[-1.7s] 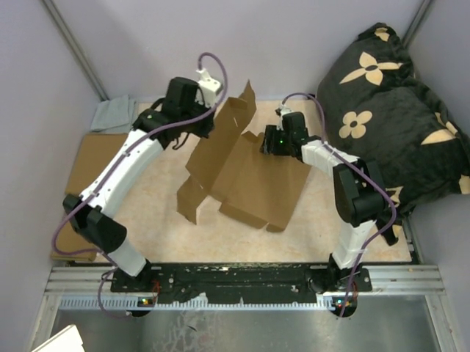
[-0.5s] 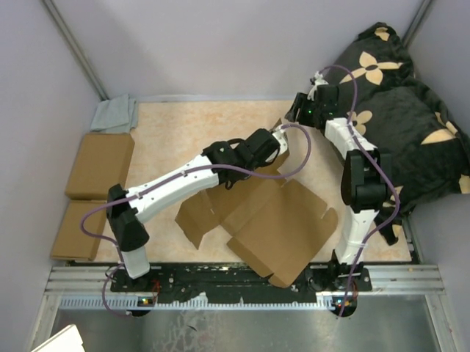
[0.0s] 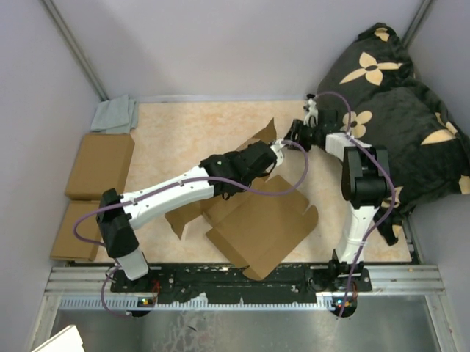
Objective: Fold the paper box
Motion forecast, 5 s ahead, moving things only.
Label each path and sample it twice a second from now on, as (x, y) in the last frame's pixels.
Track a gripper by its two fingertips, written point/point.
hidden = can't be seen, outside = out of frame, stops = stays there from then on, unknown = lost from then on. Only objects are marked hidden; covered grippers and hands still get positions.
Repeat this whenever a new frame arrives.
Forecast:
brown cardboard box being folded: (250, 207) (251, 208) (251, 210) (250, 212) (251, 213) (252, 213) (252, 213) (254, 214) (257, 215) (256, 216) (254, 220)
robot's left gripper: (232, 157)/(232, 157) (231, 158)/(231, 158) (235, 163)/(235, 163) (234, 163)/(234, 163) (235, 166)/(235, 166) (236, 168)/(236, 168) (237, 168)/(237, 168) (238, 168)/(238, 168) (239, 167)/(241, 173) (232, 143)/(244, 153) (210, 154)/(220, 158)
robot's right gripper: (279, 144)/(287, 146) (277, 143)/(285, 144) (277, 121)/(285, 122) (275, 151)/(282, 152) (276, 164)/(283, 164) (267, 169)/(274, 166) (262, 166)/(268, 161) (260, 167)/(263, 164) (262, 163)/(263, 163) (263, 164)/(263, 164) (262, 170)/(262, 169)

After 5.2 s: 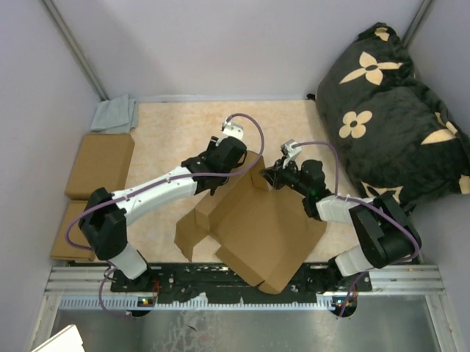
brown cardboard box being folded: (254, 222) (260, 224) (262, 224) (255, 223) (253, 202) (257, 196) (259, 196) (263, 197) (261, 193) (255, 186) (253, 186)
robot's left gripper: (211, 156)/(220, 159) (216, 161)/(225, 164) (217, 160)/(226, 164) (214, 158)/(225, 162) (179, 153)/(191, 153) (167, 157)/(179, 153) (187, 163)/(196, 162) (206, 166)/(214, 168) (194, 171)/(204, 171) (194, 180)/(202, 181) (206, 201)/(214, 202)
robot's right gripper: (261, 170)/(262, 170) (257, 177)/(261, 174) (255, 172)/(256, 172) (262, 173)/(262, 173) (283, 165)/(283, 165) (298, 163)/(298, 164) (295, 163)/(296, 163) (291, 161)/(292, 161) (294, 160)/(294, 160) (292, 156)/(292, 156) (289, 153)/(289, 153)

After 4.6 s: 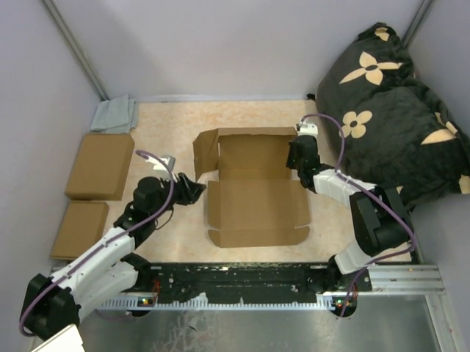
brown cardboard box being folded: (255, 186) (252, 186) (250, 186) (248, 185) (248, 185) (248, 185) (248, 185) (249, 185) (247, 189) (244, 190) (243, 193)
robot's left gripper: (197, 185)/(205, 185) (206, 201)/(214, 202) (207, 205)/(215, 205) (204, 202)/(212, 202) (187, 167)/(197, 167) (158, 157)/(171, 152) (175, 164)/(187, 161) (192, 161)/(203, 161) (202, 161)/(212, 162) (204, 158)/(214, 159) (206, 158)/(207, 158)
robot's right gripper: (292, 156)/(292, 156) (289, 152)/(289, 152) (287, 152)/(288, 152) (284, 154)/(284, 154) (284, 154)/(284, 154) (284, 154)/(284, 154) (283, 154)/(283, 154) (282, 154)/(283, 154) (281, 157)/(281, 157) (281, 160)/(282, 160) (279, 162)/(280, 162)

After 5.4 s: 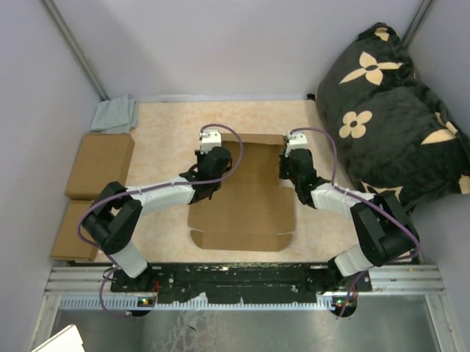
brown cardboard box being folded: (243, 193) (241, 194) (242, 199) (241, 203) (241, 201) (241, 195) (241, 189) (235, 191) (221, 195) (218, 196) (217, 197)
robot's left gripper: (206, 157)/(206, 157) (202, 161)/(202, 161) (192, 169)/(203, 168) (194, 170)/(206, 169) (186, 174)/(200, 174) (176, 172)/(191, 171) (167, 178)/(183, 177) (162, 185)/(177, 184) stops
robot's right gripper: (280, 163)/(281, 163) (277, 164)/(278, 164) (278, 163)/(278, 163) (275, 166)/(276, 166) (274, 175)/(280, 176) (278, 182)/(289, 181) (293, 171)/(301, 171) (282, 167)/(288, 166) (246, 197)/(252, 194) (246, 154)/(258, 148) (236, 149)/(245, 141)

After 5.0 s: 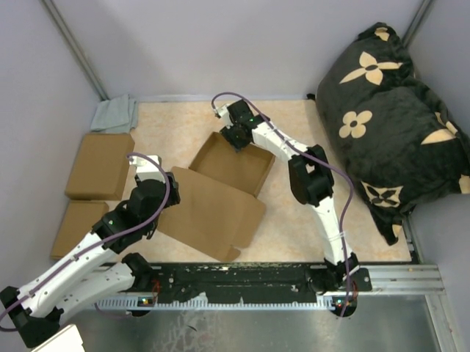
brown cardboard box being folded: (217, 197) (214, 196) (238, 157) (248, 146) (249, 149) (249, 149) (243, 150) (213, 159) (241, 177) stops
robot's left gripper: (160, 184)/(176, 183) (160, 184)/(176, 183) (160, 184)/(175, 183) (159, 184)/(175, 183) (159, 183)/(174, 182) (159, 183)/(174, 182) (159, 184)/(174, 183) (164, 184)/(179, 183) (174, 188)/(191, 186) (175, 172)/(191, 167) (180, 160)/(193, 154)
robot's right gripper: (236, 148)/(245, 140) (244, 140)/(244, 140) (256, 188)/(264, 187) (242, 188)/(255, 185) (215, 164)/(235, 169) (221, 172)/(234, 183) (223, 172)/(231, 179) (247, 182)/(248, 182) (279, 193)/(282, 193) (267, 194)/(292, 188) (284, 146)/(305, 150)

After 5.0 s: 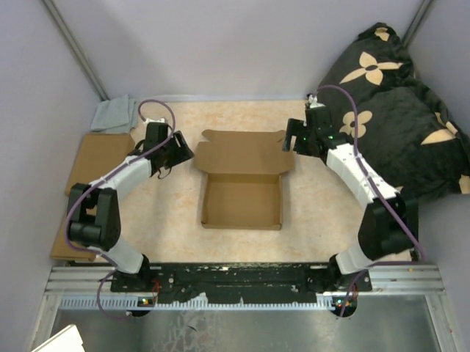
brown cardboard box being folded: (243, 178) (243, 178) (243, 178) (243, 178) (242, 178) (239, 177) (236, 175) (234, 173) (235, 171) (241, 164) (238, 169)
robot's left gripper: (179, 161)/(192, 154) (188, 153)/(199, 148) (192, 160)/(202, 154) (195, 158)/(203, 154) (202, 159)/(209, 157) (205, 156)/(205, 156) (201, 151)/(201, 151) (199, 148)/(199, 148) (194, 146)/(200, 146) (182, 132)/(196, 134) (185, 126)/(198, 130)
robot's right gripper: (283, 147)/(305, 150) (283, 155)/(302, 160) (280, 155)/(298, 160) (279, 154)/(292, 158) (272, 151)/(285, 152) (274, 155)/(287, 155) (271, 157)/(284, 156) (270, 144)/(279, 143) (279, 143)/(279, 143) (285, 130)/(285, 130) (282, 140)/(283, 140)

